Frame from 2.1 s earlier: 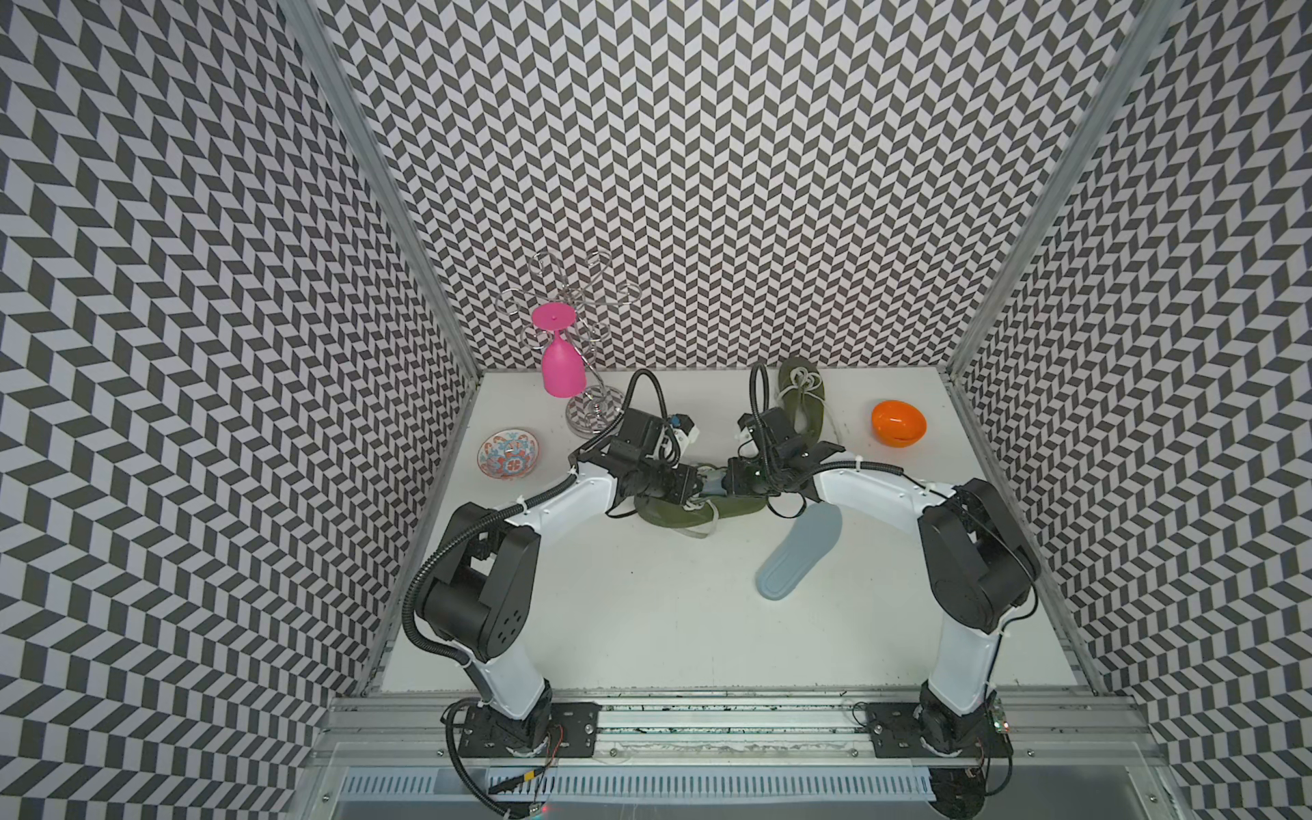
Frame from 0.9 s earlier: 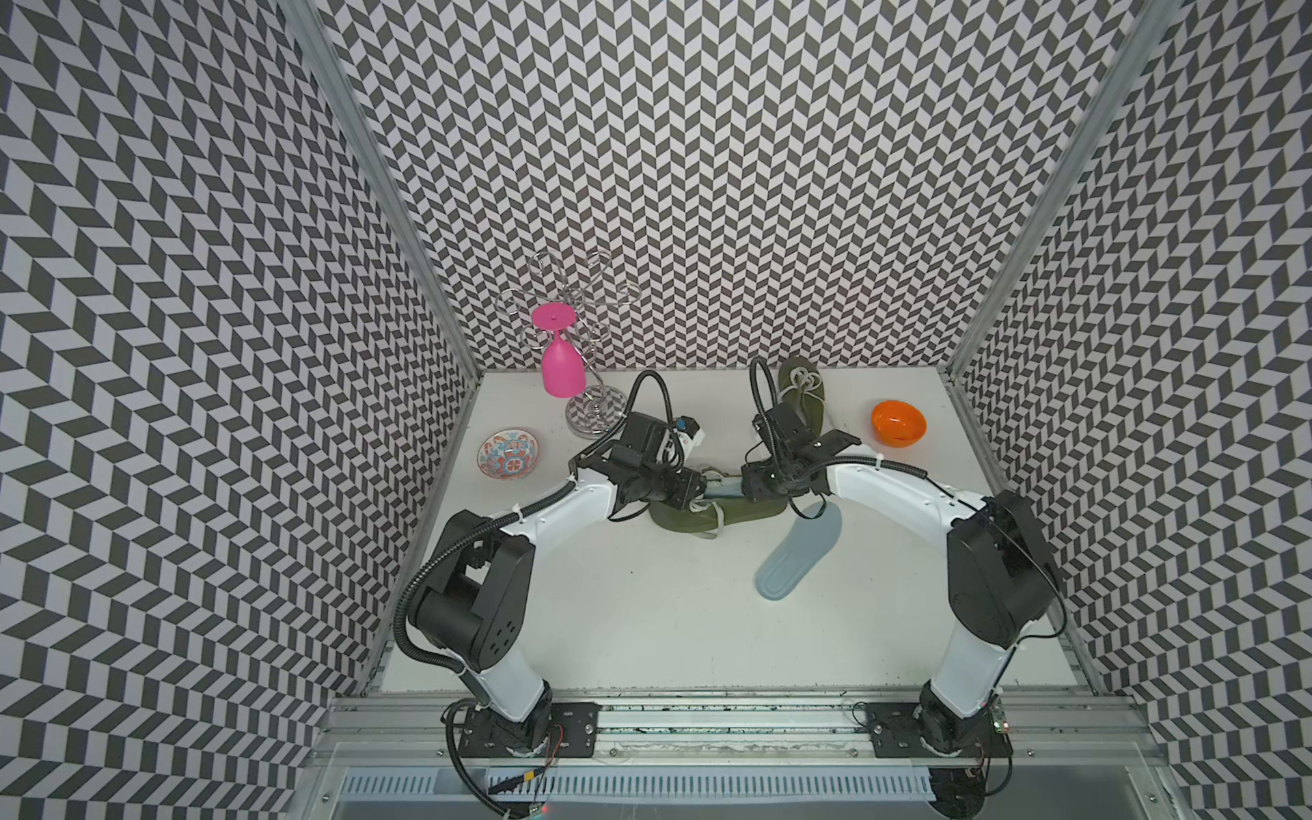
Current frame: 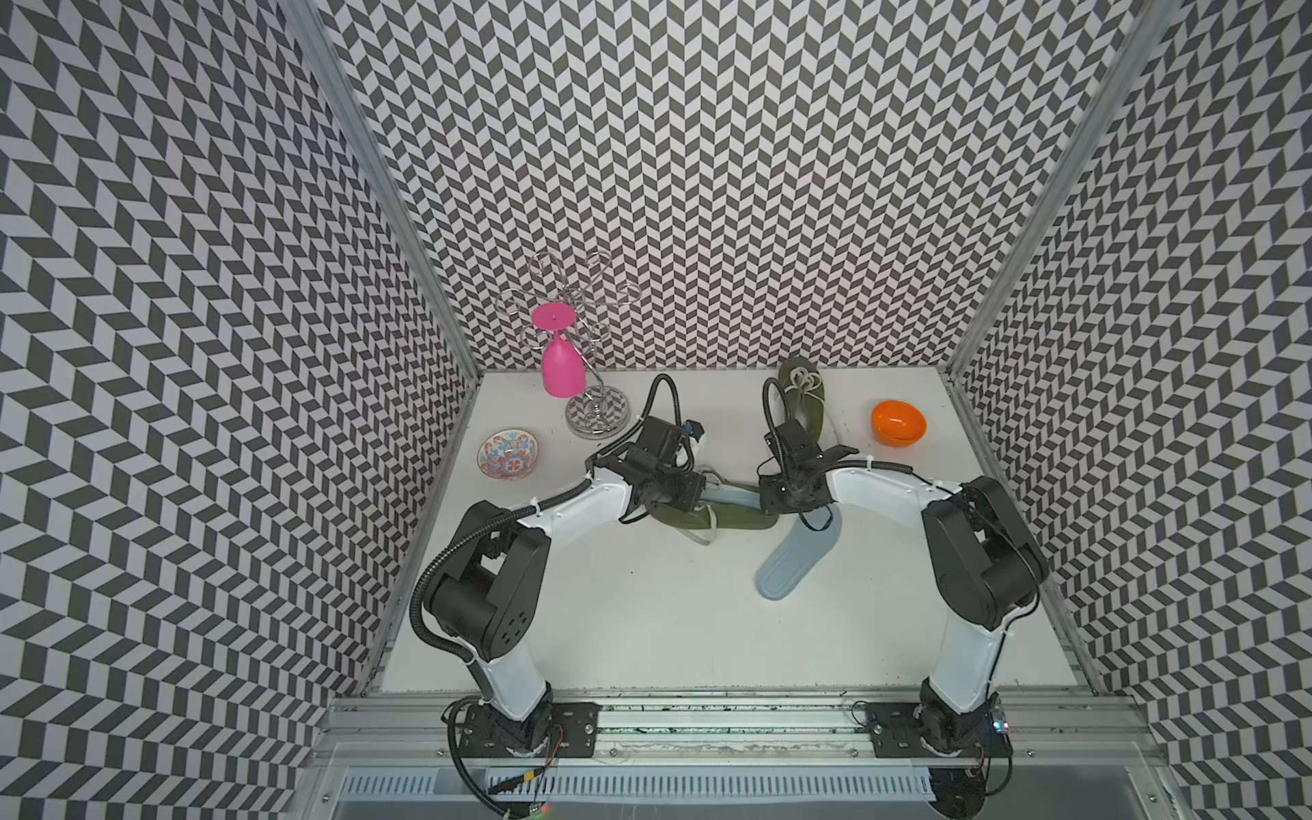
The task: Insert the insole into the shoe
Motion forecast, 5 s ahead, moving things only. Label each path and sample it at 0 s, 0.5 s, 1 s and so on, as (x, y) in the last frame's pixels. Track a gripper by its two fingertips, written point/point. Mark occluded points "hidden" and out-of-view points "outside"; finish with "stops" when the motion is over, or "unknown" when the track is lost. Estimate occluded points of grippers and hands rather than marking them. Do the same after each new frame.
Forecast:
olive green shoe: (713, 506) (703, 500) (689, 482) (689, 454) (689, 433) stops
olive green shoe: (802, 404) (802, 404) (802, 404) (802, 404) (802, 404) (802, 404) (801, 405) (792, 427) (779, 458) (774, 461) (770, 464)
light blue insole: (718, 494) (705, 488) (691, 476) (690, 452) (689, 433) (689, 433) hidden hidden hidden (689, 433) (689, 433)
robot's left gripper: (698, 489)/(699, 490) (686, 480)/(688, 480) (675, 452)/(675, 453) (683, 394)/(685, 410) (698, 353)/(718, 377) (711, 437)/(733, 445) (719, 433)/(742, 441) (718, 429)/(741, 436) (740, 467)/(764, 474) (748, 458)/(772, 466) (755, 464)/(756, 464)
robot's right gripper: (763, 503)/(785, 501) (750, 473)/(774, 469) (773, 487)/(796, 489) (775, 485)/(798, 489) (808, 419)/(830, 427) (809, 415)/(830, 420) (811, 421)/(829, 425) (814, 451)/(819, 452) (774, 488)/(789, 493) (775, 464)/(794, 471) (771, 468)/(795, 474)

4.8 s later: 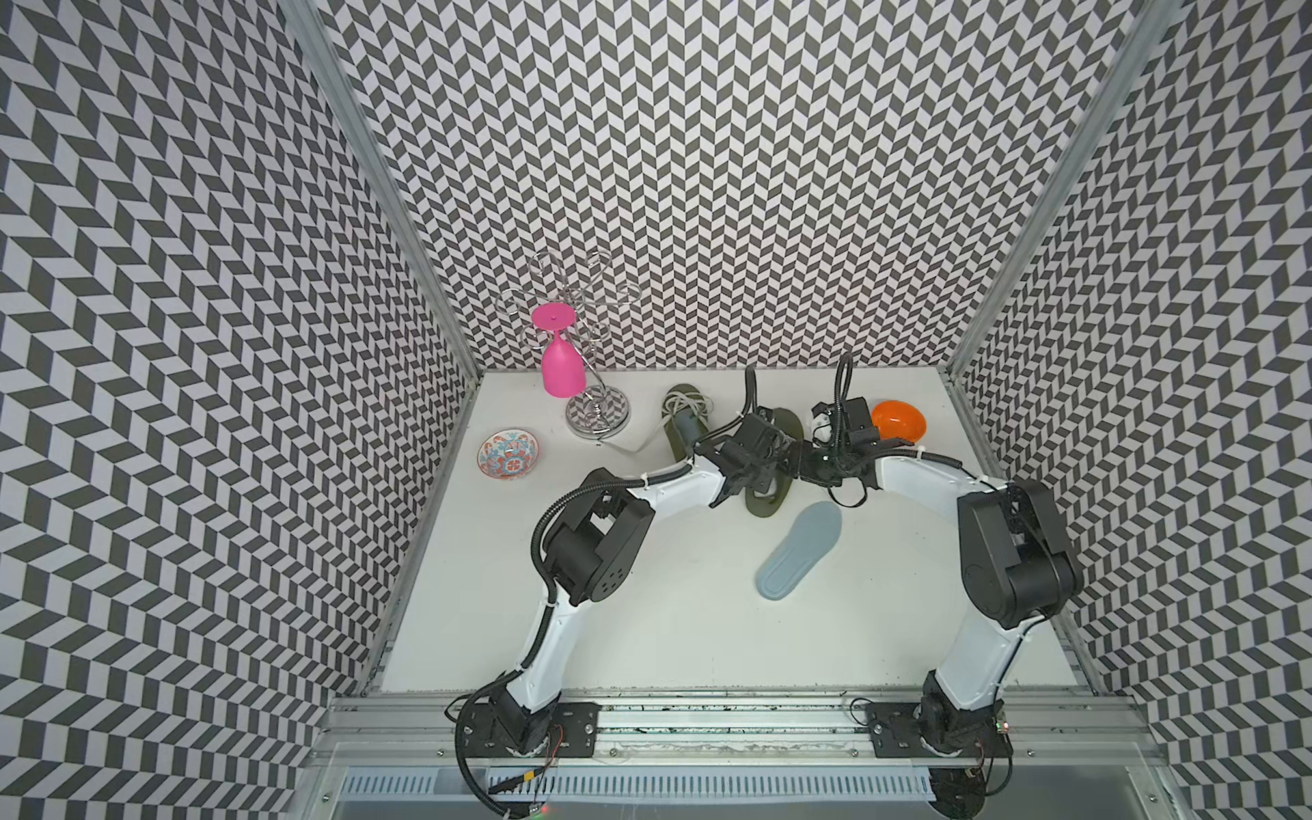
olive green shoe: (773, 461) (766, 469) (760, 476) (755, 481) (751, 485) (747, 494) (745, 503) stops
robot's left gripper: (753, 462)/(760, 465) (749, 474)/(750, 474) (746, 476)/(748, 476) (738, 479)/(739, 479) (726, 484)/(728, 484) (728, 498)/(729, 497) (721, 513)/(722, 513) (727, 486)/(751, 493) (733, 482)/(751, 501) (742, 470)/(746, 474) (736, 471)/(738, 472)
robot's right gripper: (776, 464)/(796, 470) (766, 477)/(794, 481) (749, 484)/(792, 487) (757, 480)/(801, 483) (765, 479)/(811, 484) (765, 484)/(781, 485) (763, 486)/(766, 485) (754, 486)/(757, 485) (751, 484)/(754, 483) (749, 484)/(753, 483) (748, 495)/(770, 491)

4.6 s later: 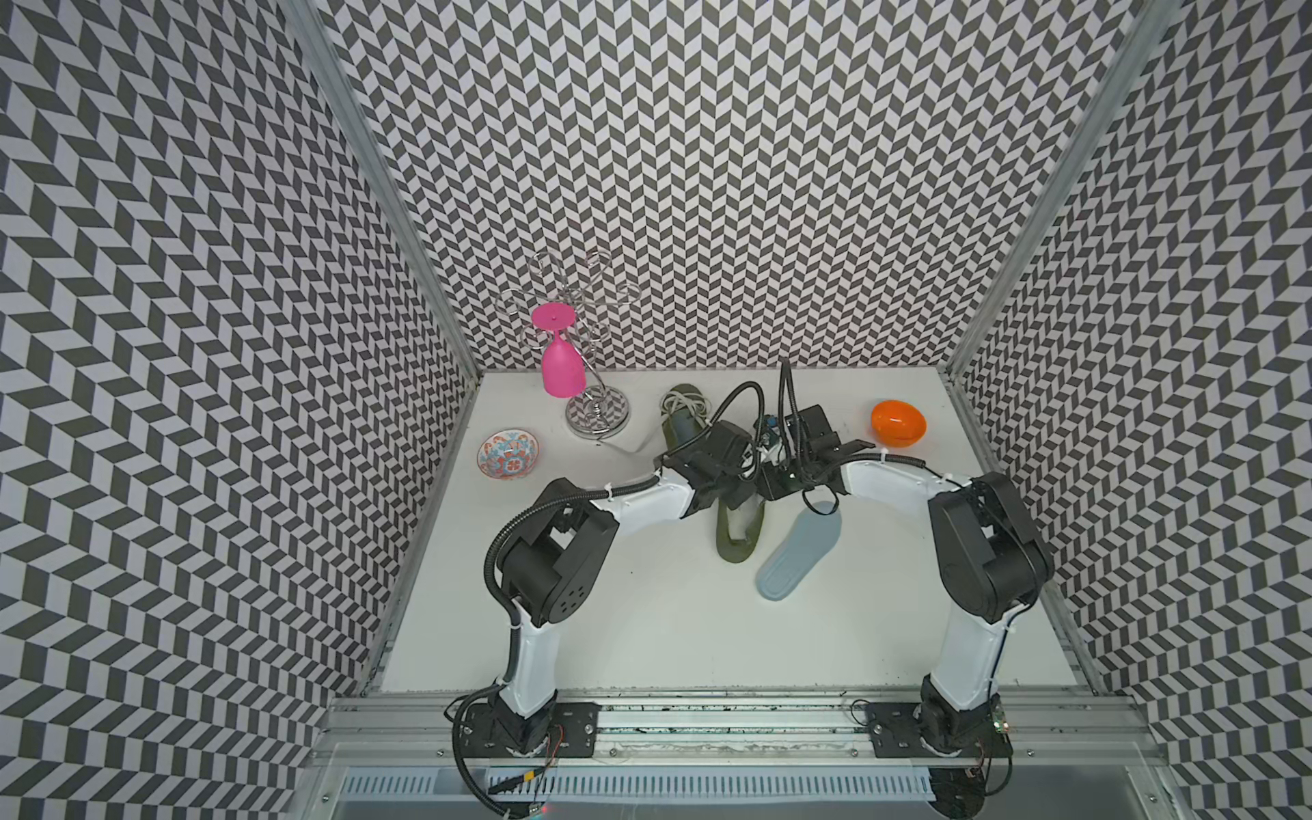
olive green shoe: (740, 500) (742, 505) (744, 510) (744, 512) (732, 517) (724, 521) stops
robot's left gripper: (744, 472)/(745, 473) (735, 469)/(737, 469) (733, 474)/(735, 474) (732, 469)/(734, 468) (723, 494)/(724, 494) (704, 512)/(711, 510) (705, 503)/(721, 502) (714, 499)/(715, 499) (705, 503)/(721, 503) (713, 504)/(727, 508) (742, 520)/(758, 529)
robot's right gripper: (747, 486)/(756, 482) (751, 504)/(774, 502) (754, 515)/(780, 525) (765, 521)/(792, 532) (774, 491)/(788, 493) (750, 508)/(767, 508) (750, 509)/(767, 509) (757, 508)/(780, 508) (759, 516)/(784, 516) (764, 508)/(788, 510) (772, 503)/(795, 506)

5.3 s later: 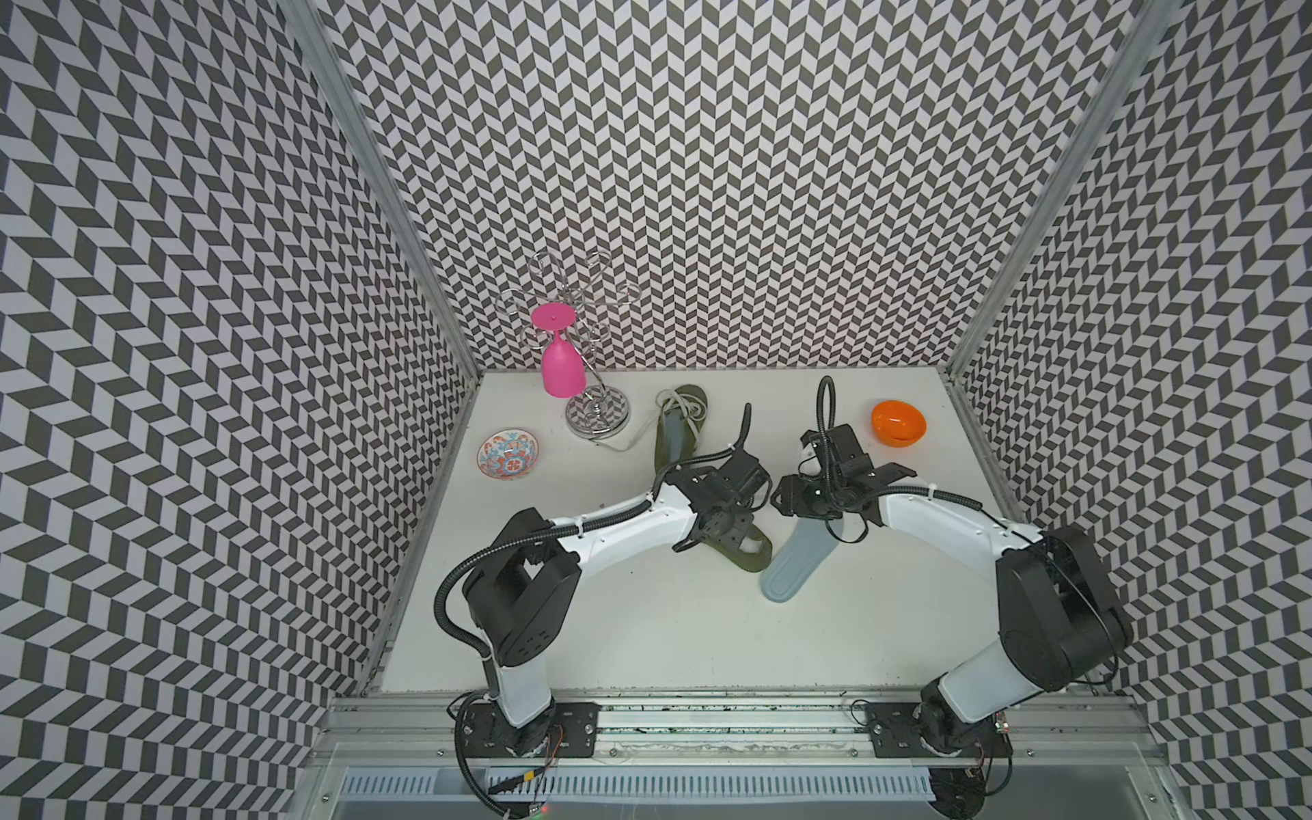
robot's left gripper: (716, 517)/(735, 528) (691, 508)/(710, 523) (700, 506)/(701, 506) (703, 493)/(705, 494) (711, 497)/(712, 497) (709, 493)/(710, 493) (697, 488)/(698, 488) (702, 490)/(703, 490) (701, 501)/(702, 501) stops
robot's right gripper: (773, 500)/(796, 503) (773, 497)/(797, 500) (773, 499)/(795, 502) (773, 525)/(796, 527) (762, 522)/(786, 524) (768, 518)/(785, 518) (761, 505)/(784, 506) (755, 534)/(779, 533) (770, 508)/(785, 509) stops

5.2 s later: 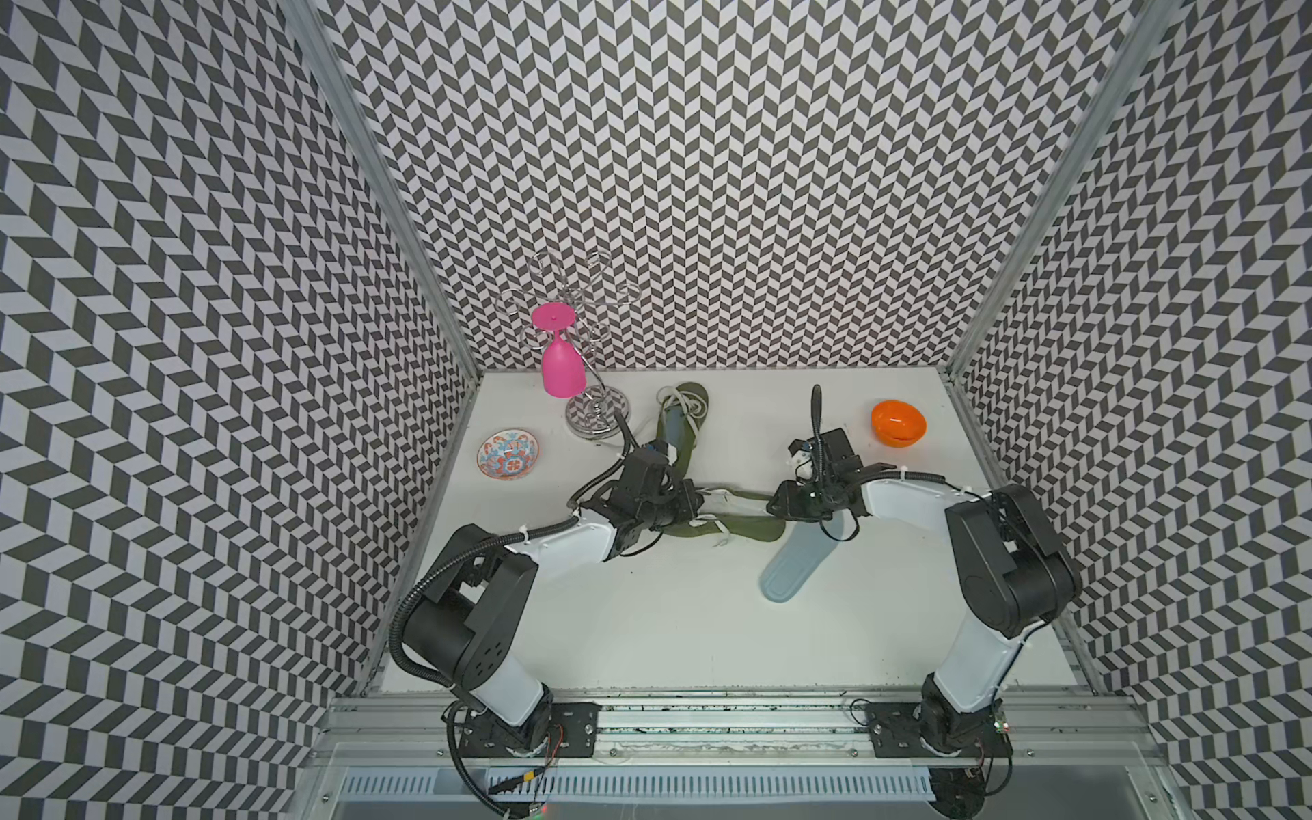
light blue insole: (804, 553) (804, 553) (804, 553) (802, 552) (800, 550) (800, 549) (800, 549) (797, 549) (798, 538) (790, 507) (767, 510)
robot's left gripper: (698, 498)/(699, 498) (699, 486)/(700, 486) (691, 491)/(694, 490) (684, 477)/(701, 475) (721, 454)/(740, 457) (740, 480)/(759, 486) (754, 483)/(775, 491) (744, 477)/(767, 484) (740, 476)/(762, 483) (739, 458)/(761, 471) (732, 447)/(752, 466)
robot's right gripper: (773, 508)/(785, 509) (769, 498)/(786, 501) (777, 483)/(802, 488) (806, 540)/(830, 545) (811, 557)/(826, 562) (821, 533)/(823, 533) (819, 546)/(834, 553) (812, 553)/(823, 561) (814, 555)/(815, 556) (810, 492)/(812, 492) (781, 507)/(782, 507)

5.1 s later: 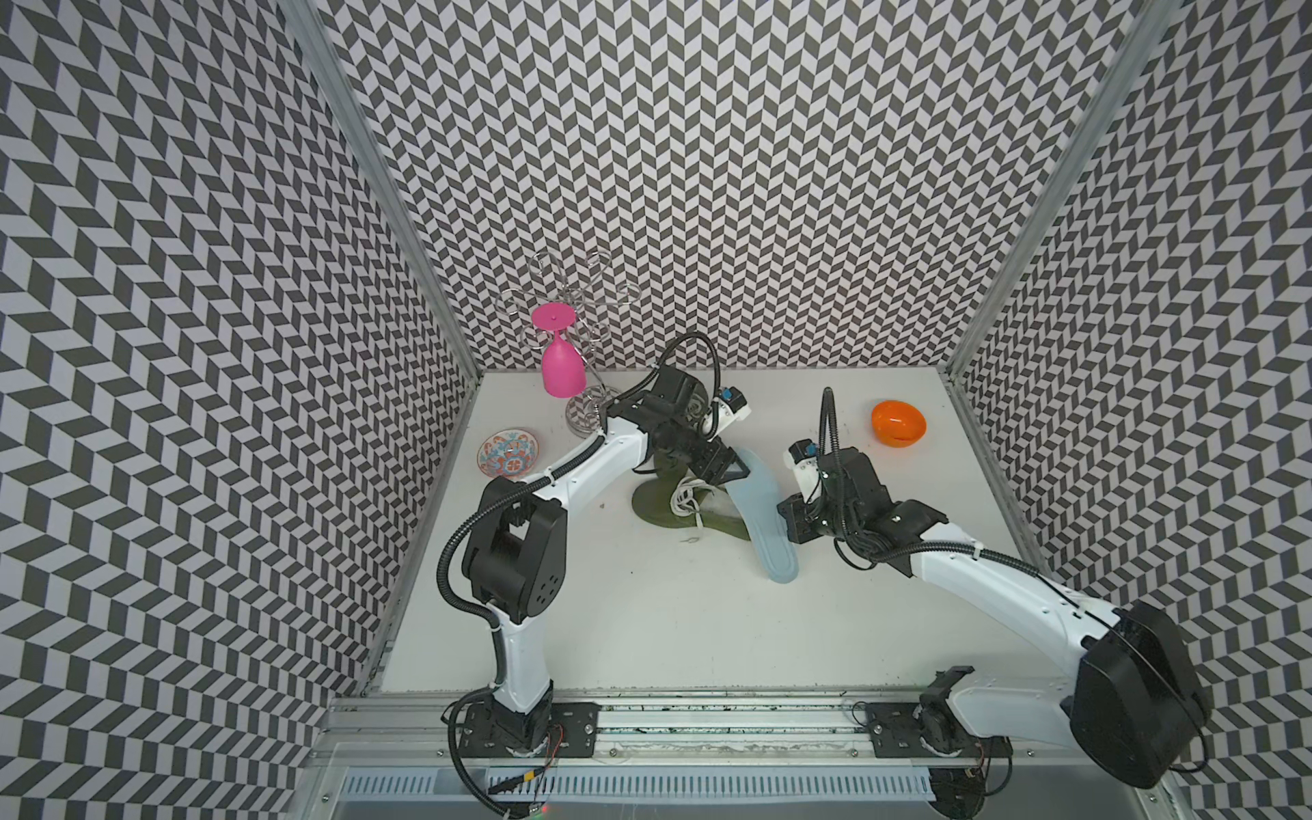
light blue insole: (761, 515) (758, 510) (750, 501) (756, 503) (756, 504) (744, 500) (741, 502) (740, 501) (740, 501) (748, 500) (778, 488)
robot's left gripper: (730, 455)/(748, 473) (739, 464)/(745, 473) (738, 476)/(739, 476) (749, 480)/(750, 481) (737, 468)/(738, 469) (731, 470)/(733, 470) (730, 468)/(731, 468) (728, 471)/(729, 471) (708, 464)/(724, 466) (683, 431)/(707, 434) (687, 480)/(715, 490)
robot's right gripper: (778, 509)/(780, 508) (775, 505)/(776, 504) (764, 505)/(788, 493) (753, 503)/(779, 484) (738, 516)/(765, 496) (727, 522)/(757, 499) (721, 518)/(754, 494) (730, 512)/(754, 495) (733, 511)/(749, 498) (740, 511)/(750, 502) (781, 493)/(790, 489)

